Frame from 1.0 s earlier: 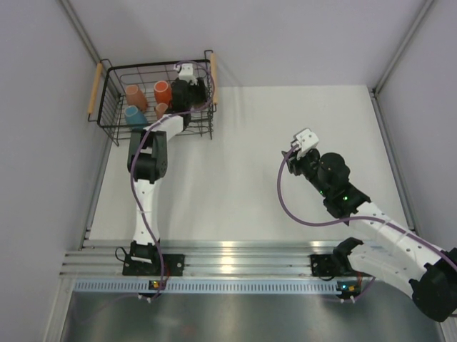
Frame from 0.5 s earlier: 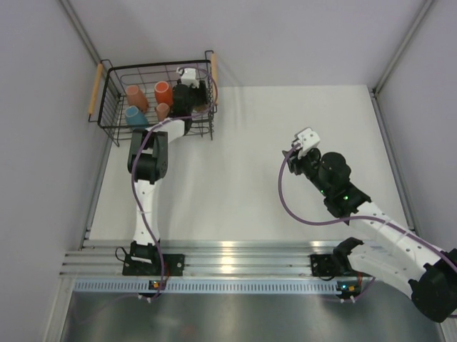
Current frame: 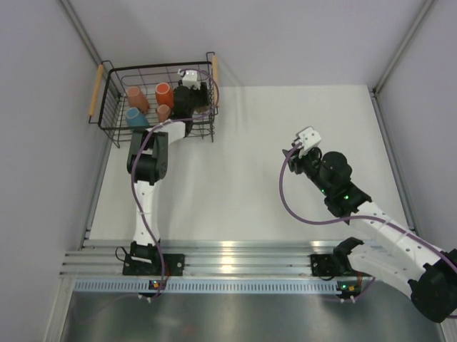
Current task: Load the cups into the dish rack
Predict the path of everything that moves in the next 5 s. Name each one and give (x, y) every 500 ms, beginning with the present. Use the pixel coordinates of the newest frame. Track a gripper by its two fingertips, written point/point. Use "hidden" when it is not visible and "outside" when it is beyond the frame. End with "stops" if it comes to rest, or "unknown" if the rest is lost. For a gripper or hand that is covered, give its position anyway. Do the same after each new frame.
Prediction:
beige and brown cup: (201, 105) (200, 104) (199, 103) (195, 102) (188, 100) (179, 90) (163, 84) (149, 94) (148, 102) (150, 108) (151, 109)
robot's left gripper: (196, 90)/(209, 91) (194, 89)/(207, 90) (192, 87)/(205, 86) (186, 87)/(200, 87) (178, 86)/(191, 86) (173, 74)/(186, 74) (143, 64)/(158, 62) (128, 79)/(143, 75) (132, 85)/(146, 82) (137, 92)/(150, 89) (136, 92)/(149, 88)

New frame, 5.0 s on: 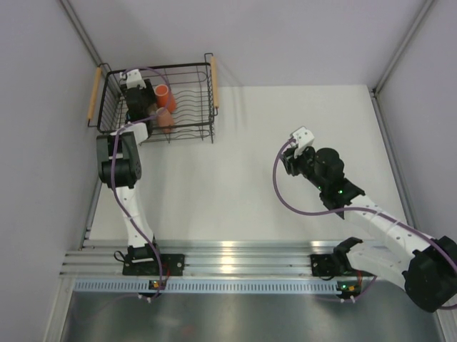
robot's left gripper: (136, 92)/(149, 88) (134, 92)/(148, 89) (136, 93)/(149, 90) (135, 95)/(149, 92) (135, 96)/(149, 93) (136, 96)/(149, 92) (136, 96)/(149, 92) (137, 96)/(150, 92) (135, 97)/(154, 91) (134, 97)/(153, 91) (115, 67)/(137, 57)

